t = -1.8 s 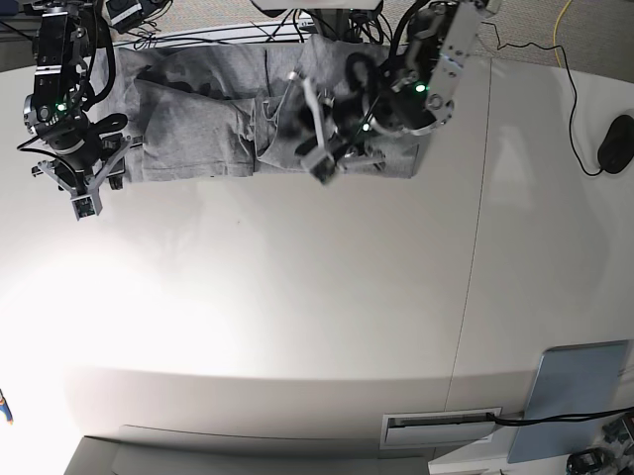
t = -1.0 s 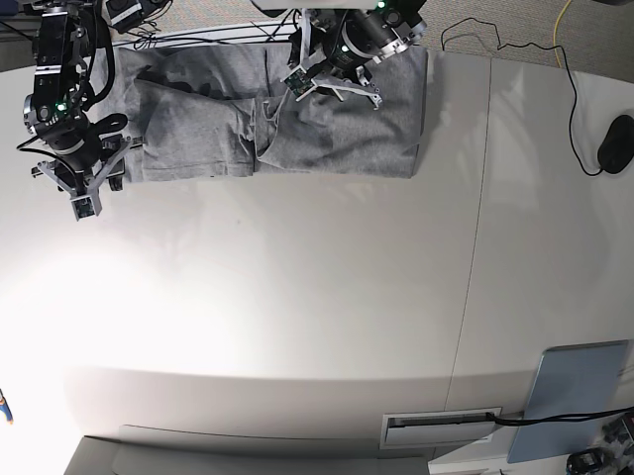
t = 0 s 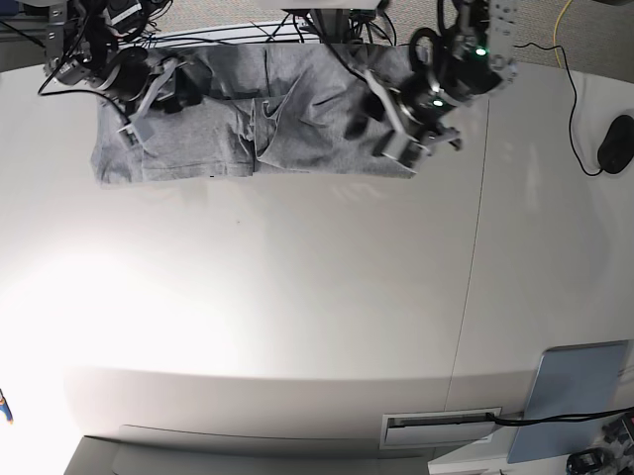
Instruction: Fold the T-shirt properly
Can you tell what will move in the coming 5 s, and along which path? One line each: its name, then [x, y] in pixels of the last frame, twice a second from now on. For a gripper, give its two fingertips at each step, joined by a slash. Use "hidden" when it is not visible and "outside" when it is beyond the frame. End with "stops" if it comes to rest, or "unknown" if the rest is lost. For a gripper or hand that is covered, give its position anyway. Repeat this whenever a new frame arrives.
robot's left gripper: [377, 155]/[352, 140] [428, 161]/[402, 149] [428, 161]/[402, 149] [432, 160]/[407, 148] [432, 160]/[407, 148] [432, 160]/[407, 148] [432, 160]/[407, 148] [432, 160]/[407, 148] [432, 160]/[407, 148] [432, 157]/[407, 146] [432, 151]/[406, 139]
robot's right gripper: [202, 92]/[186, 100] [222, 63]/[206, 70] [231, 61]/[216, 68] [232, 58]/[217, 65] [246, 48]/[231, 57] [255, 54]/[239, 62] [251, 55]/[235, 64] [251, 56]/[235, 64] [282, 55]/[268, 64] [324, 38]/[310, 49] [327, 58]/[313, 67]

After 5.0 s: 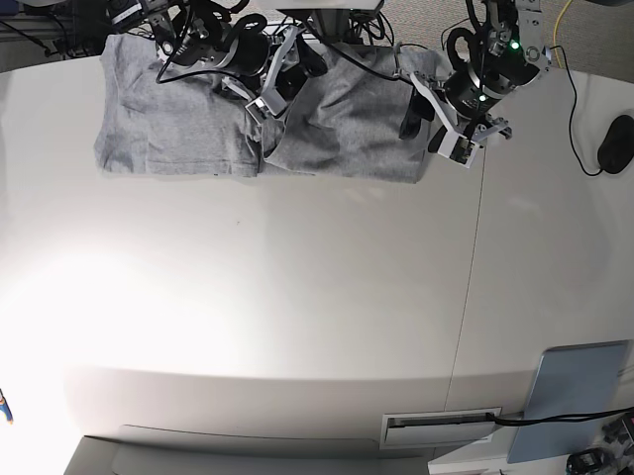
grey T-shirt with black lettering: [263, 112] [263, 112] [262, 112] [261, 111] [260, 111] [260, 111] [260, 111] [260, 111] [261, 111] [221, 121] [211, 140]
robot's right gripper: [327, 58]/[313, 67] [316, 66]/[315, 67] [280, 84]/[279, 85] [268, 79]/[267, 80] [260, 80]/[249, 90] [126, 120]/[113, 125] [77, 98]/[46, 105] [119, 89]/[96, 90] [176, 98]/[161, 100] [132, 119]/[129, 119] [109, 158]/[105, 159]

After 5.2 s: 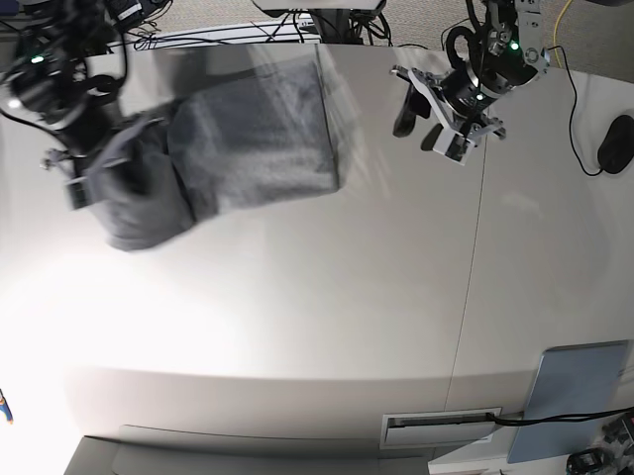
grey T-shirt with black lettering: [223, 147] [265, 143] [273, 147] [294, 142] [294, 142] [324, 163] [354, 184] [374, 186] stops
robot's left gripper: [423, 148]/[399, 135] [417, 139]/[393, 127] [419, 139]/[396, 126] [448, 146]/[427, 137] [305, 83]/[305, 82] [306, 89]/[306, 89] [421, 173]/[420, 173] [447, 194]/[446, 194] [497, 145]/[496, 145] [498, 28]/[498, 28] outside
robot's right gripper: [155, 177]/[150, 179] [272, 147]/[267, 150] [356, 120]/[340, 138] [333, 148]/[317, 165] [250, 232]/[249, 233] [231, 237]/[230, 237] [238, 199]/[237, 199] [273, 156]/[272, 156] [161, 136]/[160, 137] [124, 26]/[123, 26] outside

